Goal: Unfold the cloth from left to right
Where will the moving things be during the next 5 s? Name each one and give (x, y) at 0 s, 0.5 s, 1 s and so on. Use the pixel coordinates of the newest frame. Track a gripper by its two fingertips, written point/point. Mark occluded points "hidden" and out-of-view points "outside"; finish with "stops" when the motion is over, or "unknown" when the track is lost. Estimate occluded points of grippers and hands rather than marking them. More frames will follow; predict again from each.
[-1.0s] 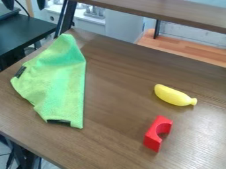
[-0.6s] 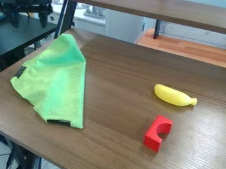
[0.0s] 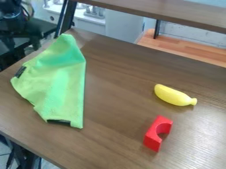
black robot gripper: (12, 50)/(36, 49) (2, 61)/(26, 60) (2, 71)/(26, 73) (8, 74)/(27, 77) (18, 75)/(24, 76) (22, 71)/(27, 71) (30, 64)/(35, 64) (46, 61)/(51, 61) (47, 54)/(53, 54) (70, 57)/(75, 57) (87, 56)/(92, 57)

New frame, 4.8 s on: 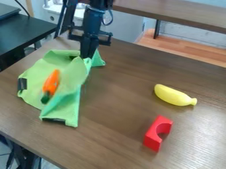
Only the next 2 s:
green cloth: (58, 85) (60, 83) (65, 84) (71, 85) (77, 86)
black robot gripper: (84, 59)/(89, 59) (90, 53)/(95, 53) (97, 53)/(103, 53) (104, 54)/(111, 54) (110, 56)/(119, 55)

